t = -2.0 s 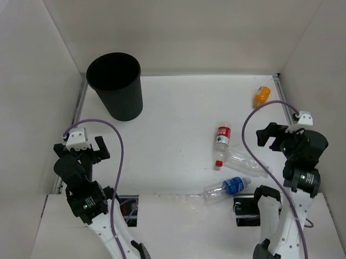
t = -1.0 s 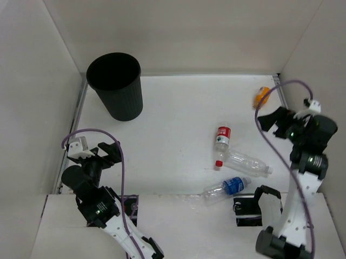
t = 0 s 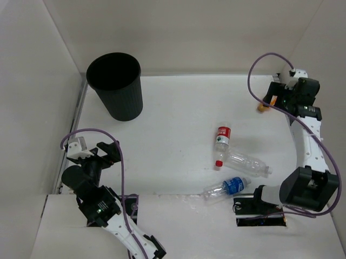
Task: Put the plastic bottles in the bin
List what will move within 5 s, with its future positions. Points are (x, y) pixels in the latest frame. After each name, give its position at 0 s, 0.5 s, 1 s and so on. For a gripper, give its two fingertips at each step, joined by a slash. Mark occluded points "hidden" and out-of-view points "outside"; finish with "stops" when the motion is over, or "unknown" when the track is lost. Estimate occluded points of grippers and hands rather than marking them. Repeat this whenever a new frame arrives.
orange juice bottle: (268, 101) (264, 100) (260, 98) (259, 98) (256, 100) (252, 101) (243, 101) (225, 98) (217, 84) (218, 77) (222, 73)
robot's left gripper: (97, 147)/(116, 140) (98, 147)/(117, 141) (98, 147)/(117, 141) (97, 147)/(116, 140) (97, 147)/(115, 140) (97, 147)/(115, 140) (97, 147)/(115, 140) (98, 146)/(115, 139) (114, 124)/(127, 123) (158, 90)/(168, 94) (202, 86)/(208, 94)
robot's right gripper: (264, 100)/(284, 103) (263, 101)/(279, 107) (263, 94)/(277, 102) (258, 89)/(272, 94) (251, 91)/(263, 95) (251, 93)/(263, 96) (242, 96)/(249, 98) (218, 93)/(227, 93) (211, 75)/(220, 73) (217, 75)/(223, 70) (225, 64)/(231, 61)

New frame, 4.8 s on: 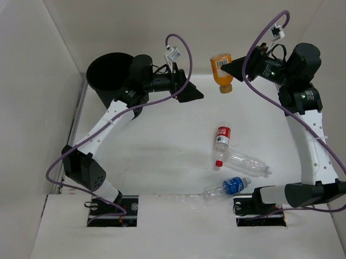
orange juice bottle: (222, 72) (221, 75) (218, 79) (206, 79) (154, 68) (105, 74) hidden hidden hidden hidden hidden
robot's left gripper: (196, 87)/(203, 95) (213, 81)/(219, 91) (223, 80)/(227, 88) (217, 82)/(221, 89) (157, 61)/(164, 66) (87, 61)/(98, 63) (86, 65)/(103, 66) (76, 92)/(102, 95) (86, 117)/(111, 120) (83, 118)/(110, 123) (81, 115)/(109, 121)
robot's right gripper: (223, 66)/(228, 63) (223, 68)/(227, 66) (218, 77)/(222, 74) (221, 74)/(227, 70) (238, 72)/(246, 73) (243, 84)/(252, 82) (242, 100)/(255, 97) (233, 134)/(249, 136) (215, 125)/(231, 125) (219, 127)/(235, 127) (218, 132)/(232, 132)

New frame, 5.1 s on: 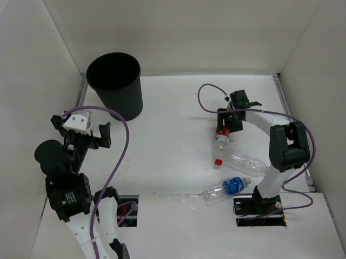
red-label bottle: (221, 142) (214, 123) (216, 84) (219, 86) (186, 65) (133, 52) (109, 72) (115, 88) (119, 87) stops
clear unlabeled bottle: (247, 163) (247, 163) (247, 163) (247, 163) (247, 163) (247, 163) (247, 163) (247, 163) (247, 163) (246, 164) (233, 131)
robot's left gripper: (82, 115)/(109, 121) (106, 109)/(126, 116) (165, 93)/(175, 98) (214, 86)/(221, 96) (218, 92)/(220, 95) (97, 42)/(106, 44) (102, 64)/(118, 68) (78, 65)/(106, 76) (107, 88)/(128, 101) (91, 78)/(119, 94) (112, 85)/(132, 96)
robot's right gripper: (217, 131)/(229, 131) (209, 111)/(216, 110) (214, 70)/(220, 67) (219, 70)/(223, 68) (222, 77)/(228, 73) (245, 92)/(255, 90) (245, 108)/(260, 103) (243, 156)/(259, 144) (238, 167)/(248, 152) (229, 165)/(235, 154) (218, 132)/(225, 125)

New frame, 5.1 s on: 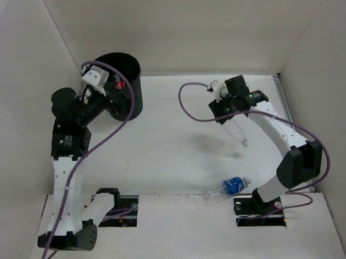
clear unlabeled bottle: (232, 127) (240, 97) (246, 89) (249, 88) (242, 86) (128, 54) (123, 73) (128, 85) stops
robot's left gripper: (119, 84)/(138, 94) (204, 89)/(214, 102) (234, 94)/(241, 109) (239, 92)/(246, 107) (241, 100)/(244, 108) (112, 55)/(120, 59) (109, 70)/(126, 78) (84, 60)/(107, 67) (66, 80)/(92, 82) (66, 82)/(93, 84) (69, 88)/(95, 91)
robot's right gripper: (216, 121)/(224, 114) (234, 82)/(242, 81) (246, 71)/(250, 72) (253, 71)/(252, 70) (254, 82)/(254, 78) (263, 99)/(267, 96) (260, 106)/(264, 101) (275, 110)/(291, 100) (292, 113)/(311, 108) (251, 57)/(265, 55) (229, 173)/(232, 151)

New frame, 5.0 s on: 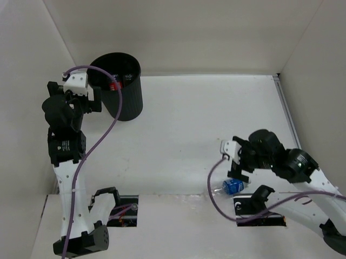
blue-label bottle: (226, 188) (226, 188) (226, 189) (223, 182) (211, 140) (230, 80) (237, 81) (239, 82) (231, 85) (192, 68) (108, 43)
robot's left gripper: (69, 88)/(95, 91) (63, 81)/(91, 87) (56, 76)/(86, 82) (50, 74)/(82, 80) (80, 81)/(106, 85) (161, 77)/(173, 83) (216, 76)/(222, 88) (239, 96)/(244, 109) (244, 96)/(246, 101) (191, 66)/(196, 72) (111, 45)/(120, 49)
robot's right gripper: (229, 173)/(232, 151) (230, 192)/(226, 171) (220, 197)/(214, 178) (214, 195)/(211, 186) (188, 125)/(193, 114) (224, 64)/(227, 63) (234, 65)/(235, 63) (235, 64)/(236, 61) (232, 73)/(233, 68) (260, 74)/(265, 71) (257, 96)/(264, 90)

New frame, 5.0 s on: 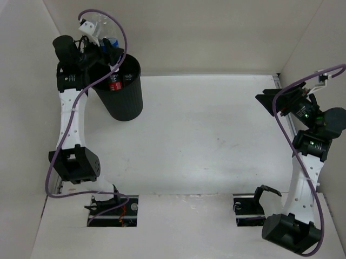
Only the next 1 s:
blue-label bottle: (108, 41) (112, 84) (109, 85)
robot's left gripper: (113, 44)/(122, 48) (92, 56)/(110, 61) (76, 66)/(102, 73)
robot's right gripper: (257, 95)/(264, 90) (253, 103)/(263, 100) (228, 92)/(245, 90)

